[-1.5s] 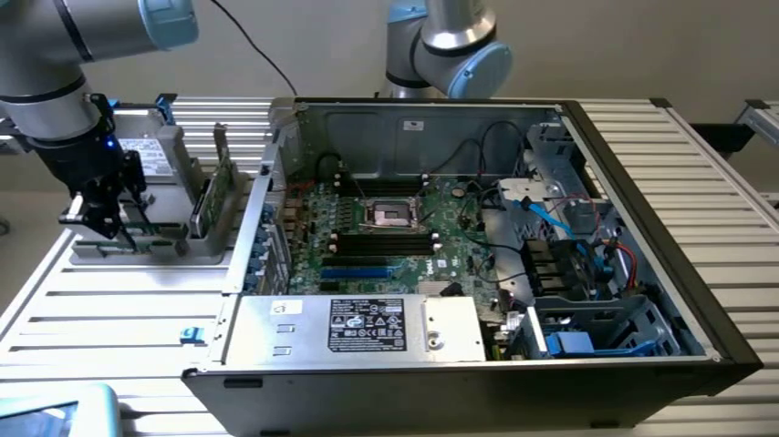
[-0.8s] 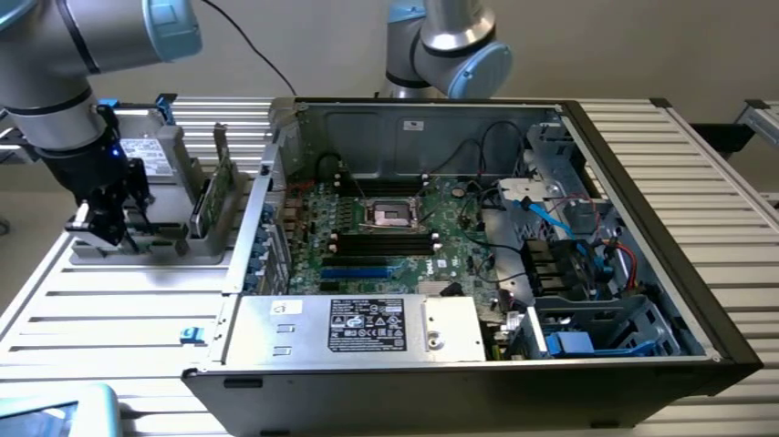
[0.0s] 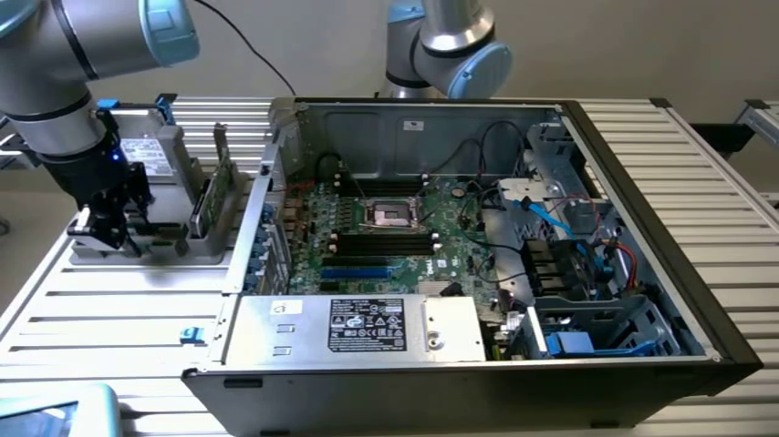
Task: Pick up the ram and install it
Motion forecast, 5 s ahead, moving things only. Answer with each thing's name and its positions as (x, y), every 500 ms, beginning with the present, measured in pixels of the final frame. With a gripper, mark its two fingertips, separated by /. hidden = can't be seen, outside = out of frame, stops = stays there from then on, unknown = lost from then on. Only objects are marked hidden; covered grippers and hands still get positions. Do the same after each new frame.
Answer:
green RAM stick: (128, 249) (128, 249) (128, 249) (128, 248) (127, 247) (124, 241) (118, 233) (110, 222) (102, 211) (94, 200) (85, 189)
gripper: (145, 234)/(133, 255) (144, 235)/(132, 256) (144, 236)/(132, 256) (141, 243)/(137, 251) (140, 245)/(138, 248) (138, 242)/(136, 244) (131, 231)/(129, 233) (123, 220)/(122, 222) (116, 208)/(114, 211) (108, 196)/(106, 198) (101, 186)/(100, 188)

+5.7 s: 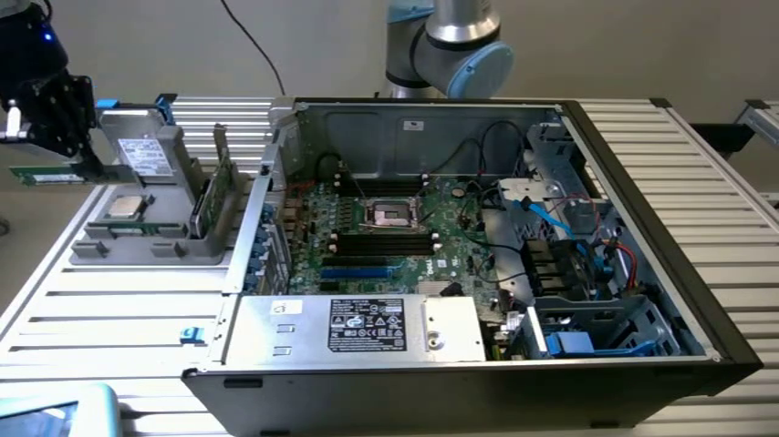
green RAM stick: (73, 175) (70, 160) (75, 147) (85, 136) (101, 128) (121, 124) (143, 121) (166, 119) (189, 118) (208, 118) (228, 118)
gripper: (92, 170)/(90, 172) (90, 155)/(88, 157) (95, 141)/(93, 144) (109, 130)/(107, 133) (126, 123)/(125, 125) (146, 119)/(145, 122) (166, 116)/(165, 118) (188, 115)/(187, 117) (210, 115)/(209, 117) (232, 115)/(231, 117) (253, 115)/(253, 117)

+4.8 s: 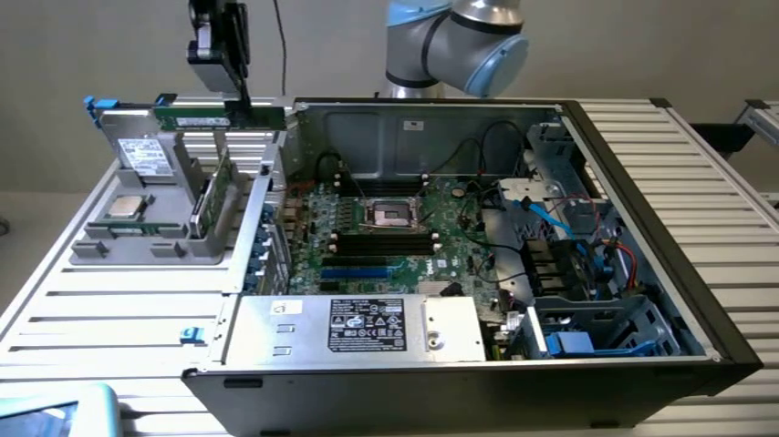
green RAM stick: (219, 118) (241, 118) (263, 118) (284, 119) (304, 119) (321, 121) (335, 122) (348, 123) (361, 123) (371, 125) (377, 128)
gripper: (245, 115)/(244, 117) (266, 115)/(266, 117) (288, 114)/(287, 117) (308, 114)/(308, 117) (325, 115)/(325, 117) (340, 117)/(340, 119) (355, 120)/(355, 122) (367, 121)/(367, 123) (380, 121)/(380, 123) (392, 121)/(393, 123) (401, 124)/(402, 126)

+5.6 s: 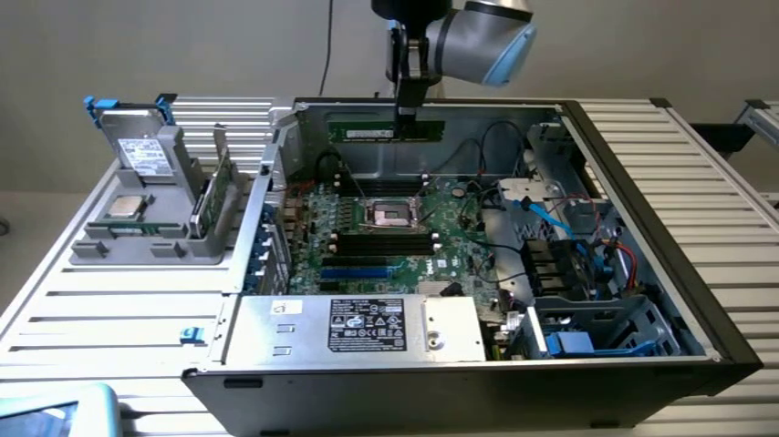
green RAM stick: (386, 131) (386, 131) (386, 132) (386, 132) (386, 137) (386, 142) (386, 147) (386, 153) (385, 160) (385, 166) (385, 171)
gripper: (404, 127)/(404, 129) (404, 127)/(404, 129) (404, 127)/(404, 129) (404, 128)/(404, 130) (404, 131)/(404, 133) (403, 136)/(404, 138) (403, 143)/(403, 144) (402, 149)/(403, 151) (402, 156)/(402, 158) (401, 163)/(402, 165) (401, 168)/(401, 170)

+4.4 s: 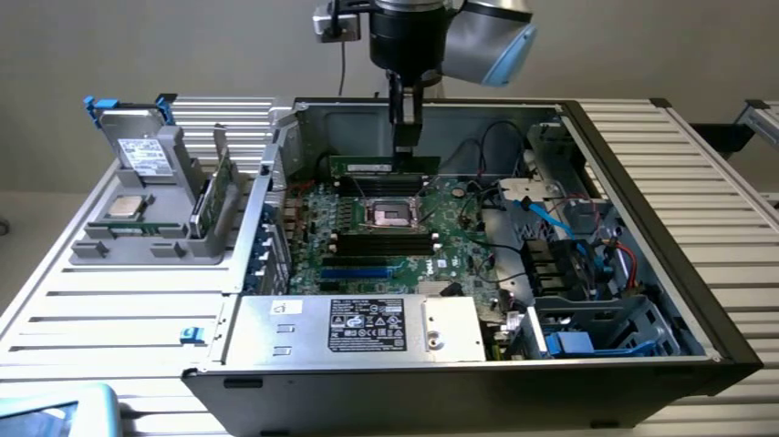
green RAM stick: (385, 165) (385, 170) (385, 174) (385, 176) (385, 183) (386, 189) (387, 196) (387, 203) (387, 208) stops
gripper: (402, 161)/(402, 163) (401, 167)/(401, 169) (401, 168)/(401, 170) (401, 171)/(401, 173) (401, 178)/(401, 180) (402, 186)/(402, 188) (403, 192)/(403, 194) (403, 199)/(403, 201) (403, 204)/(403, 206) stops

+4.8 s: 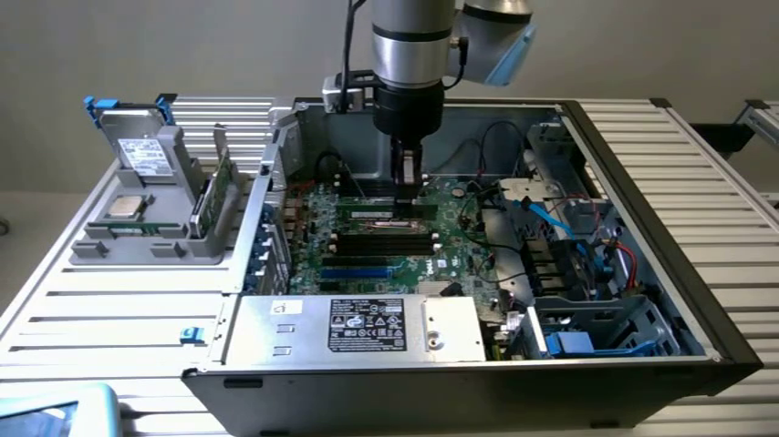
green RAM stick: (387, 212) (387, 212) (387, 214) (387, 217) (387, 220) (387, 223) (387, 227) stops
gripper: (402, 209)/(402, 211) (402, 209)/(402, 211) (402, 209)/(402, 211) (402, 212)/(402, 214) (402, 216)/(402, 218) (402, 220)/(402, 222) stops

